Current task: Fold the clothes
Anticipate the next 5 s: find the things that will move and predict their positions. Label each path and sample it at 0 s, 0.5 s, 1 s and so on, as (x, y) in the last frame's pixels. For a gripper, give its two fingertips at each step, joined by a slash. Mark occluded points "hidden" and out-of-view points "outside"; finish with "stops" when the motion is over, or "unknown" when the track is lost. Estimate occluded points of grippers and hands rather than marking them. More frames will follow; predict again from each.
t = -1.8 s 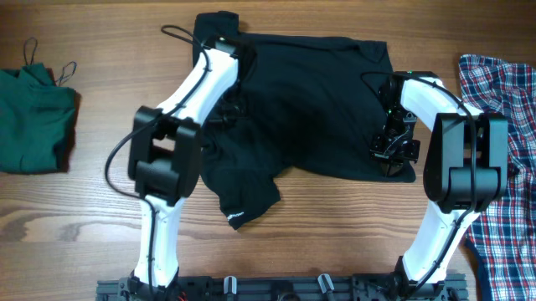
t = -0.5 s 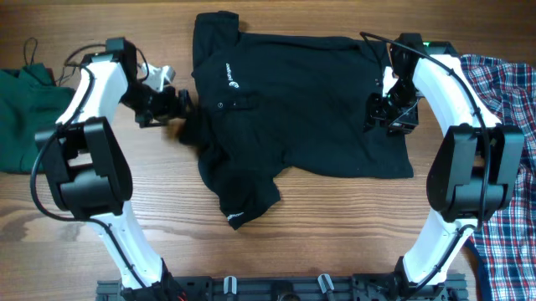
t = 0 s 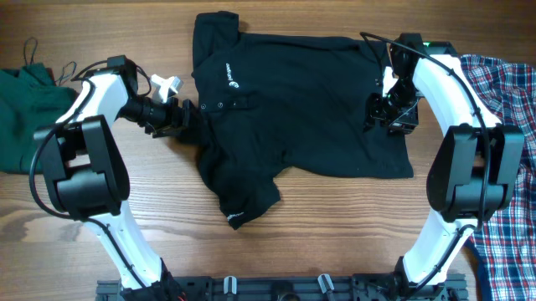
robot's left gripper: (184, 131)/(205, 125) (192, 129)/(202, 126) (182, 116)/(182, 116) (154, 131)/(173, 124) (190, 75)/(211, 68) (209, 76)/(236, 72) (182, 14)/(208, 11) (186, 42)/(209, 40) (175, 40)/(184, 41) (195, 25)/(220, 26) (211, 59)/(229, 58)
robot's right gripper: (366, 130)/(388, 134) (365, 130)/(389, 134) (365, 130)/(389, 134) (365, 129)/(389, 133) (366, 129)/(390, 133) (367, 129)/(391, 133) (365, 111)/(389, 115) (363, 61)/(392, 63) (363, 73)/(363, 73) (362, 59)/(362, 59) (358, 49)/(358, 49)

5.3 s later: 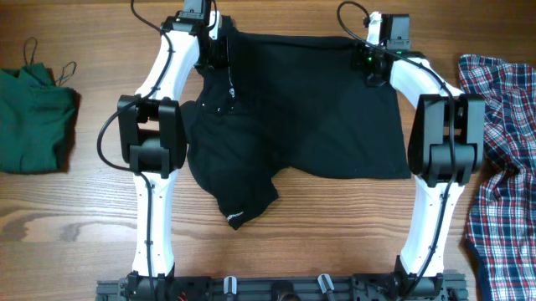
robot's left gripper: (211, 59)/(229, 58) (207, 54)/(227, 54) (170, 7)/outside (168, 85)/(213, 70) (168, 85)/(213, 70) (168, 85)/(213, 70) (168, 85)/(213, 70) (168, 85)/(213, 70) (168, 85)/(213, 70) (209, 128)/(250, 120) (212, 130)/(253, 125)
robot's right gripper: (359, 52)/(359, 52) (391, 7)/(393, 7) (428, 6)/(482, 15) (420, 77)/(470, 96) (420, 77)/(470, 96) (420, 77)/(470, 96) (420, 77)/(470, 96) (420, 77)/(470, 96) (420, 77)/(470, 96) (410, 102)/(440, 113) (385, 153)/(419, 169)

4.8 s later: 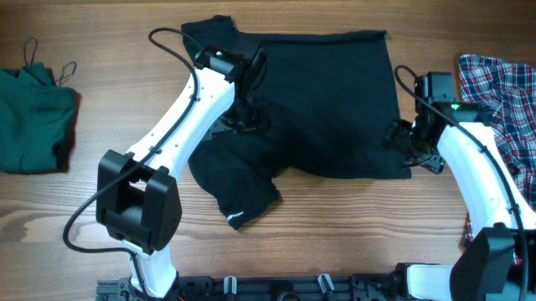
black polo shirt: (286, 110) (286, 110) (286, 110) (286, 110) (286, 110) (286, 110) (286, 103) (286, 95) (286, 89) stops
robot's left gripper: (216, 137)/(257, 132) (192, 158)/(235, 149) (202, 189)/(240, 174) (204, 209)/(239, 192) (218, 206)/(242, 194) (225, 204)/(225, 204) (210, 175)/(210, 175) (198, 146)/(198, 146) (198, 116)/(198, 116) (192, 109)/(198, 105) (173, 80)/(199, 66)
robot's right gripper: (389, 146)/(423, 161) (383, 146)/(417, 160) (380, 157)/(415, 172) (381, 165)/(411, 178) (386, 169)/(402, 176) (391, 169)/(397, 172) (398, 156)/(398, 156) (397, 142)/(397, 142) (399, 115)/(399, 116) (392, 111)/(393, 112) (384, 96)/(408, 106)

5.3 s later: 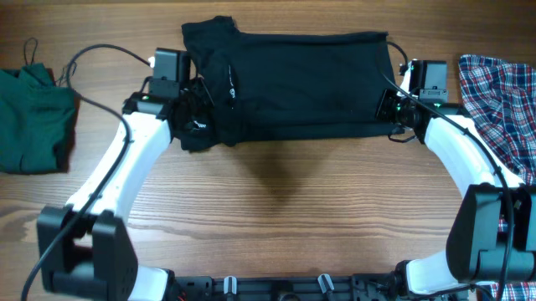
robot's left gripper: (197, 97)/(197, 97) (205, 98)/(205, 98) (178, 82)/(187, 78) (197, 132)/(206, 131) (228, 134)/(243, 141) (231, 126)/(235, 128) (211, 108)/(217, 110) (204, 101)/(212, 103) (189, 100)/(196, 101) (183, 96)/(191, 96) (170, 116)/(180, 115)
robot's right gripper: (387, 105)/(387, 105) (378, 115)/(378, 115) (381, 115)/(382, 115) (379, 115)/(384, 115) (378, 114)/(385, 115) (378, 115)/(385, 115) (383, 115)/(387, 115) (384, 114)/(388, 114) (385, 114)/(393, 116) (381, 99)/(394, 100) (379, 112)/(390, 113)

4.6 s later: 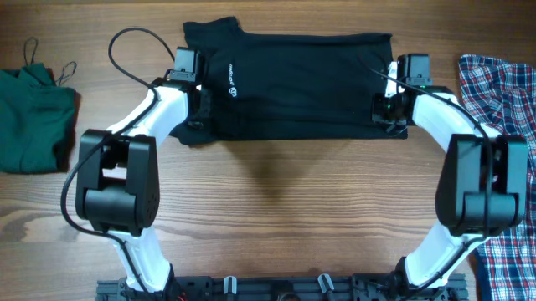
robot's left gripper: (188, 106)/(194, 106) (159, 103)/(179, 100) (165, 90)/(187, 84) (188, 92)/(203, 89) (195, 99)/(204, 98) (190, 97)/(200, 96) (176, 100)/(179, 99) (173, 77)/(183, 75) (209, 79)/(220, 79) (201, 83)/(218, 83) (185, 83)/(185, 83)

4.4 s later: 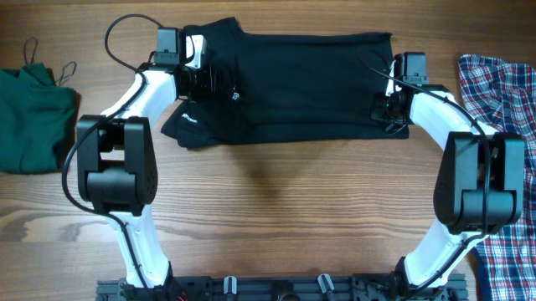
robot's left gripper: (200, 80)/(218, 80) (200, 86)/(200, 86) (147, 89)/(156, 87) (177, 75)/(186, 73) (163, 87)/(187, 79) (138, 30)/(172, 22) outside (183, 13)/(206, 5) (183, 34)/(208, 25) (182, 38)/(199, 34) (192, 48)/(196, 47)
robot's right gripper: (380, 112)/(392, 113) (380, 112)/(392, 113) (380, 112)/(392, 113) (380, 111)/(392, 113) (381, 110)/(397, 112) (388, 66)/(425, 69) (388, 3)/(432, 6) (370, 23)/(407, 24) (368, 31)/(404, 33) (365, 42)/(399, 47) (365, 48)/(399, 52)

